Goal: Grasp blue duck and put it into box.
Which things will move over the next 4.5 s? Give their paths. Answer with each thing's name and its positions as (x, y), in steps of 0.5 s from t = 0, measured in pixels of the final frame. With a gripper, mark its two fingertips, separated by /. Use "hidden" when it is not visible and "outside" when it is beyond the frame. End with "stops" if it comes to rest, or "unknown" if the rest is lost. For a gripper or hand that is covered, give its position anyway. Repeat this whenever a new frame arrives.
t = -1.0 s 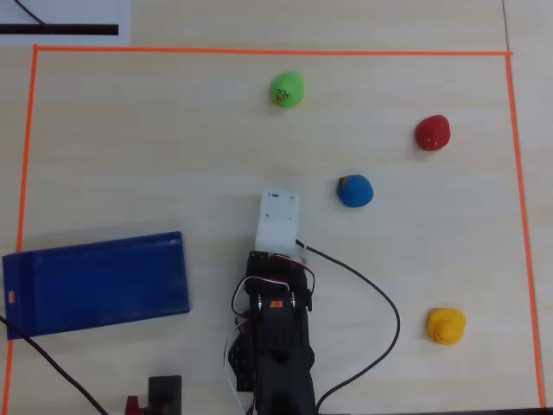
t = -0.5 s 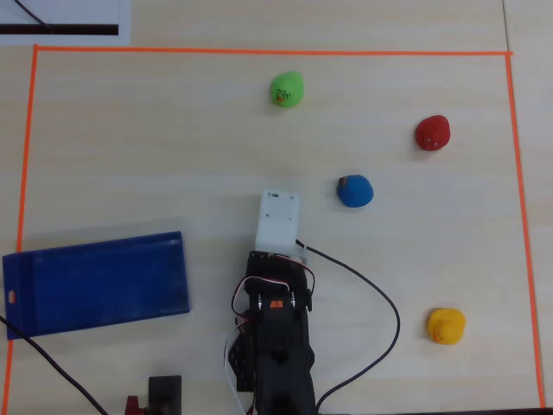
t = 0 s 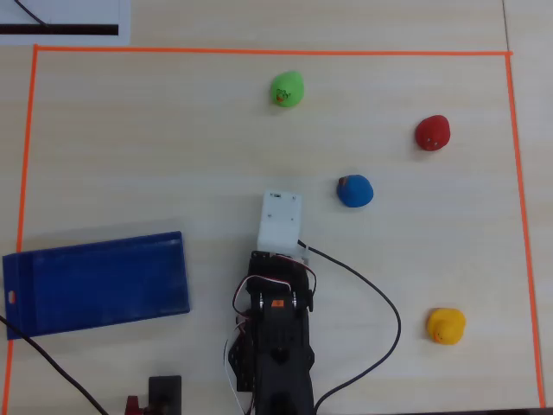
blue duck: (355, 191) hidden hidden (355, 191) hidden hidden hidden (147, 298) stops
gripper: (273, 258)/(272, 257) (372, 154)/(344, 135) (379, 176)/(350, 155) (371, 189)/(345, 170) (370, 184)/(366, 180) (223, 171)/(218, 167) (158, 282)/(151, 283) (188, 210)/(148, 199) (288, 169)/(288, 169) (282, 259)/(280, 258)

